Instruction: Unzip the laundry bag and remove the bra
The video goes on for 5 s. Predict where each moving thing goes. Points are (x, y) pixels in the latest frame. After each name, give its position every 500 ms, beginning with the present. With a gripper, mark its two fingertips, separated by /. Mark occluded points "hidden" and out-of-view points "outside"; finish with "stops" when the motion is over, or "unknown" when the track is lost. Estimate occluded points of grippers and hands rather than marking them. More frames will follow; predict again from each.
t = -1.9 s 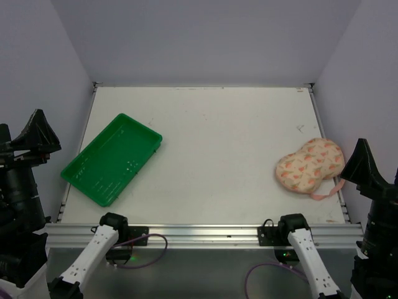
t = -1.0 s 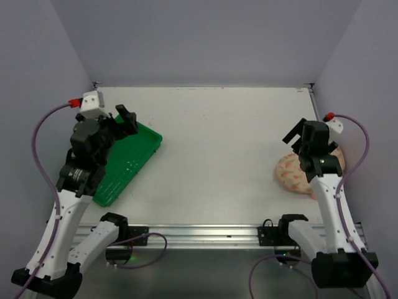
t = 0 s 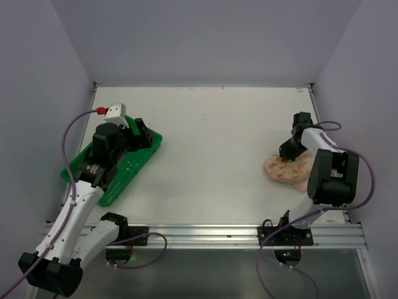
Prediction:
peach patterned laundry bag: (299, 166) (242, 164) (220, 161) (223, 157) (217, 151) (216, 149) (216, 149) (217, 148) (218, 144) stops
robot's left gripper: (130, 136)/(151, 133) (141, 137)/(162, 136) (180, 137)/(197, 138) (204, 157)/(218, 159) (207, 161)/(221, 162) (204, 168)/(217, 163) (214, 170)/(223, 166) (221, 165)/(221, 165) (224, 156)/(224, 156) (224, 156)/(224, 156) (221, 156)/(221, 156)
robot's right gripper: (282, 158)/(282, 158) (209, 154)/(217, 159) (224, 158)/(242, 164) (228, 145)/(243, 153) (214, 113)/(228, 121) (240, 141)/(258, 146) (241, 162)/(258, 166) (223, 178)/(237, 179) (221, 172)/(234, 172) (222, 167)/(231, 167) (227, 165)/(227, 165)

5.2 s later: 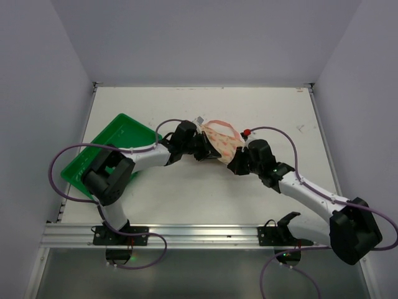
peach patterned laundry bag: (218, 142) (224, 142) (232, 142) (230, 142) (227, 142) (228, 147) (236, 161) (234, 160) (229, 155) (226, 147) (221, 142)
robot's left gripper: (220, 155)/(220, 155) (214, 155)/(214, 155) (195, 152)/(210, 147) (201, 161)/(206, 157) (202, 158)/(202, 158) (204, 147)/(207, 147) (191, 148)/(204, 142) (203, 159)/(208, 156) (201, 149)/(201, 149) (204, 129)/(211, 127) (192, 140)/(205, 136)
robot's right gripper: (229, 166)/(229, 166) (234, 168)/(234, 168) (212, 172)/(212, 172) (203, 166)/(203, 166) (223, 168)/(223, 168) (234, 168)/(234, 168) (207, 163)/(207, 163) (204, 164)/(204, 164) (238, 171)/(238, 171) (238, 175)/(238, 175) (206, 157)/(206, 157)

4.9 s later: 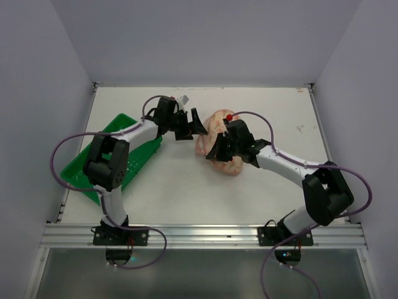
peach patterned laundry bag: (221, 142) (221, 142) (220, 141) (232, 140) (235, 141) (237, 145) (235, 148) (232, 149) (228, 148) (221, 156) (220, 156)
robot's left gripper: (194, 137)/(207, 133) (206, 155)/(211, 154) (205, 155)/(205, 155) (202, 141)/(214, 137) (196, 157)/(208, 152) (206, 157)/(206, 157) (197, 170)/(207, 166) (198, 124)/(212, 126) (203, 158)/(212, 160) (194, 162)/(208, 164) (202, 147)/(213, 147)
robot's right gripper: (207, 157)/(207, 157) (205, 161)/(205, 161) (235, 174)/(235, 174) (226, 173)/(226, 173) (209, 161)/(209, 161) (220, 168)/(220, 168) (229, 164)/(245, 169) (250, 157)/(264, 168) (239, 138)/(249, 145) (230, 130)/(244, 136) (254, 130)/(271, 136)

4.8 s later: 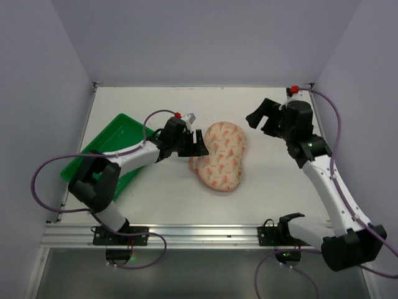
peach patterned laundry bag: (220, 156) (220, 156) (221, 157) (233, 161) (239, 162) stops
white bra: hidden hidden (222, 158) (222, 158) (222, 158) (222, 158) (222, 158) (223, 158) (223, 158) (219, 152) (193, 116)
mustard yellow bra: hidden hidden hidden (224, 159) (224, 159) (224, 159) (224, 159) (224, 159) (224, 159) (221, 154) (199, 122)
robot's left gripper: (195, 154)/(208, 153) (205, 145)/(215, 145) (216, 146)/(225, 146) (262, 136)/(272, 138) (266, 152)/(279, 159) (209, 123)/(222, 123) (210, 139)/(218, 140) (211, 136)/(220, 137) (215, 134)/(218, 134) (216, 133)/(216, 133) (177, 94)/(177, 94)
robot's right gripper: (248, 118)/(265, 124) (257, 141)/(275, 148) (259, 141)/(277, 148) (278, 136)/(298, 144) (301, 136)/(321, 144) (280, 135)/(300, 143) (270, 138)/(289, 145) (267, 140)/(286, 146) (266, 140)/(285, 146) (265, 140)/(283, 146) (263, 137)/(281, 142)

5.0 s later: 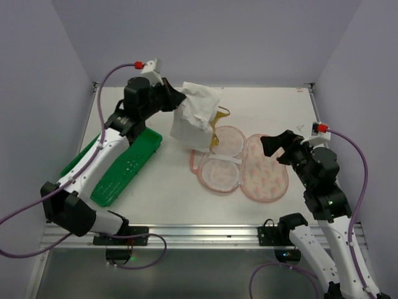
white bra: (195, 116) (167, 104) (182, 126) (208, 158) (218, 169) (218, 169) (216, 169) (212, 168) (190, 141) (135, 114) (124, 154)
mustard yellow bra: (204, 122) (142, 121) (171, 135) (225, 153) (245, 160) (245, 160) (244, 160) (242, 161) stops
robot's left gripper: (184, 96)/(184, 96) (139, 78)/(139, 78) (212, 106)/(212, 106) (225, 133)/(225, 133) (210, 133)/(224, 129) (211, 153)/(226, 155) (223, 150)/(240, 157) (219, 156)/(223, 158) (190, 122)/(190, 122) (120, 97)/(120, 97) (111, 136)/(111, 136)
robot's right gripper: (263, 137)/(281, 142) (257, 135)/(274, 138) (265, 134)/(282, 138) (271, 135)/(289, 142) (267, 139)/(285, 146) (261, 140)/(279, 146) (261, 141)/(279, 147) (262, 141)/(280, 148) (262, 140)/(280, 147) (261, 137)/(279, 144) (257, 138)/(274, 144)

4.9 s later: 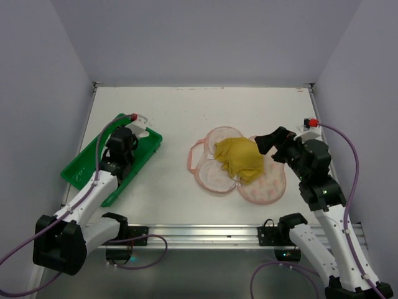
mustard yellow bra: (240, 159) (240, 159) (240, 159) (240, 159) (240, 158) (236, 145) (193, 109) (137, 127) (116, 149) (111, 152) (109, 151)
robot's left gripper: (112, 135)/(112, 135) (111, 147)/(113, 147) (140, 121)/(163, 124) (215, 134)/(234, 139) (224, 148)/(241, 154) (233, 150)/(233, 150) (198, 95)/(198, 95) (115, 117)/(115, 117) (101, 163)/(119, 150) (125, 128)/(146, 122) (189, 147)/(203, 148)
robot's right gripper: (257, 137)/(274, 143) (256, 139)/(273, 144) (259, 141)/(277, 146) (266, 142)/(284, 149) (267, 142)/(285, 150) (267, 145)/(285, 153) (268, 144)/(286, 152) (261, 141)/(279, 148) (255, 142)/(273, 150) (251, 150)/(269, 161) (252, 151)/(270, 162)

